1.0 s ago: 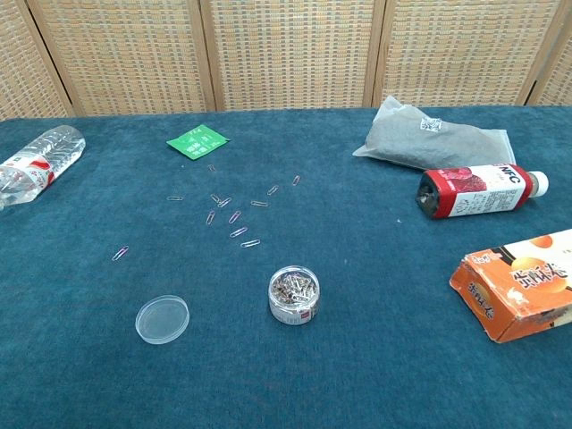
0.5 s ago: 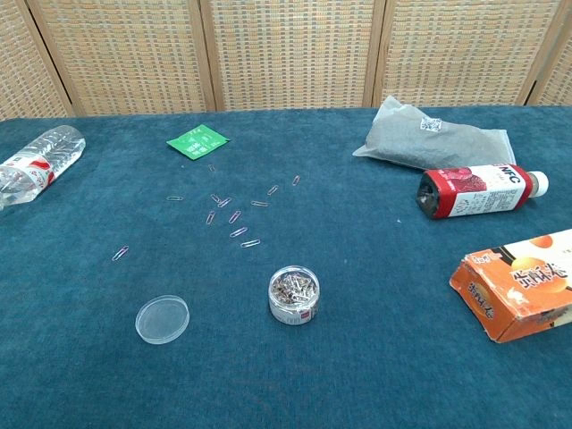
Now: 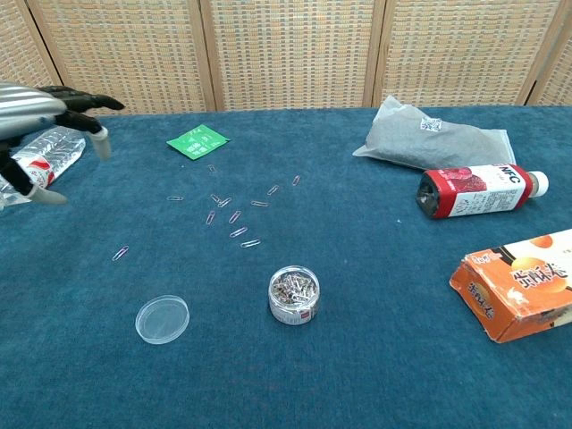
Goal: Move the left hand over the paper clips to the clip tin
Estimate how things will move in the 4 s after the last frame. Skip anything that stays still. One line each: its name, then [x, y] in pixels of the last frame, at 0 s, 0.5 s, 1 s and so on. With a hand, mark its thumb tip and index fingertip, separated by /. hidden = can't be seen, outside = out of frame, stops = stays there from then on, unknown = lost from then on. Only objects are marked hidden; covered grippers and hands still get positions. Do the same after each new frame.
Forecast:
metal paper clip: [210, 217] [210, 217] [210, 217] [209, 216] [202, 212] [206, 206] [238, 226] [273, 267] [290, 273]
silver robot hand: [65, 200]/[105, 158] [181, 216]/[206, 194] [199, 219]/[219, 204] [206, 221]/[215, 214] [201, 216]/[206, 212] [206, 208]/[208, 205] [237, 228]/[240, 224] [272, 269]/[275, 266] [289, 275]/[291, 272]

